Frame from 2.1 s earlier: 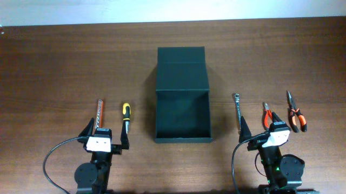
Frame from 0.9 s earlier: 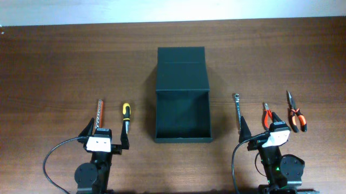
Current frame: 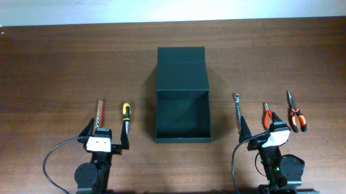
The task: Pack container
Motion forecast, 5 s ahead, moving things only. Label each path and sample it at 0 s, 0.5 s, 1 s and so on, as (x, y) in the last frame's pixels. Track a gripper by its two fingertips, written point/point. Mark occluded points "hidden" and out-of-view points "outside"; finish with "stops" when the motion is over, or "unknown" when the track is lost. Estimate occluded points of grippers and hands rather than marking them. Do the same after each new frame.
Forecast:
robot's right gripper: (243, 118)/(271, 114) (243, 118)/(271, 114) (243, 118)/(271, 114) (230, 125)/(252, 116) (225, 130)/(244, 119) (239, 115)/(263, 117) (236, 111)/(261, 113) (245, 105)/(271, 105) (237, 102)/(263, 100) (231, 108)/(256, 105) (230, 107)/(255, 105)

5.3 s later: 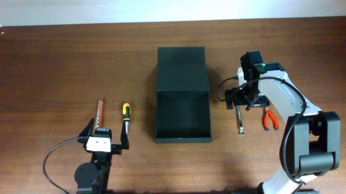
silver wrench: (238, 114) (238, 114) (238, 114) (238, 114) (238, 114) (235, 113) (221, 104) (206, 96) (191, 95) (185, 101) (184, 105)
robot's right gripper: (229, 107)/(253, 106) (229, 114)/(252, 112) (229, 112)/(253, 110) (229, 116)/(253, 115) (229, 115)/(249, 114) (238, 115)/(239, 115) (242, 108)/(242, 108) (219, 88)/(219, 88) (186, 95)/(187, 95) (184, 105)/(185, 105) (182, 103)/(182, 103)

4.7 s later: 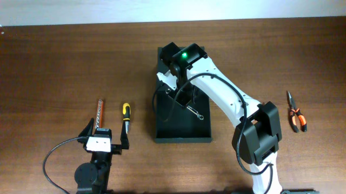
silver wrench: (184, 104) (184, 105) (184, 112) (180, 113) (180, 116) (181, 119) (182, 121) stops
robot's right gripper: (183, 105)/(184, 104) (183, 105)/(183, 105) (183, 112)/(183, 112) (178, 114)/(178, 114) (182, 121)/(182, 121) (178, 125)/(186, 116) (171, 98)/(190, 79) (224, 65)/(256, 53) (265, 109)/(297, 111) (248, 107)/(275, 110) (246, 113)/(272, 112)

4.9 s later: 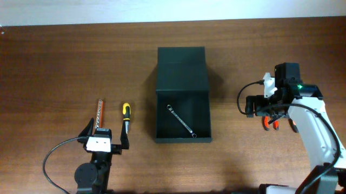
robot's right gripper: (247, 110)/(273, 111) (242, 124)/(266, 123) (249, 124)/(273, 125) (249, 123)/(273, 124) (248, 121)/(272, 122) (248, 120)/(272, 121) (247, 123)/(271, 124) (248, 123)/(270, 124) (250, 124)/(273, 125) (256, 125)/(270, 125) (261, 125)/(264, 125)

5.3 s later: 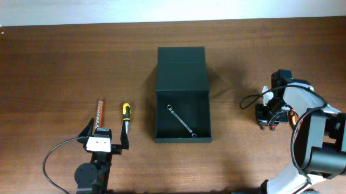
small red-handled cutting pliers: (268, 117) hidden (184, 88) hidden hidden (190, 119) stops
robot's right gripper: (261, 124)/(262, 125) (262, 90)/(262, 90) (196, 92)/(197, 92) (187, 112)/(187, 111) (189, 124)/(190, 124) (179, 125)/(193, 115) (191, 82)/(218, 68) (276, 91)/(314, 93) (339, 102)/outside (333, 104)/outside (321, 104)/outside

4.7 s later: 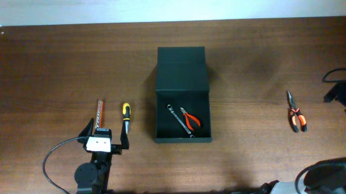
robot's right gripper: (325, 101)/outside (316, 98)/(345, 111) (291, 105)/(318, 109) (284, 112)/(309, 115) (281, 115)/(307, 117) (276, 117)/(301, 118) (275, 118)/(300, 119) (275, 118)/(300, 119) (274, 119)/(298, 120) (273, 120)/(297, 122) (275, 120)/(295, 122)

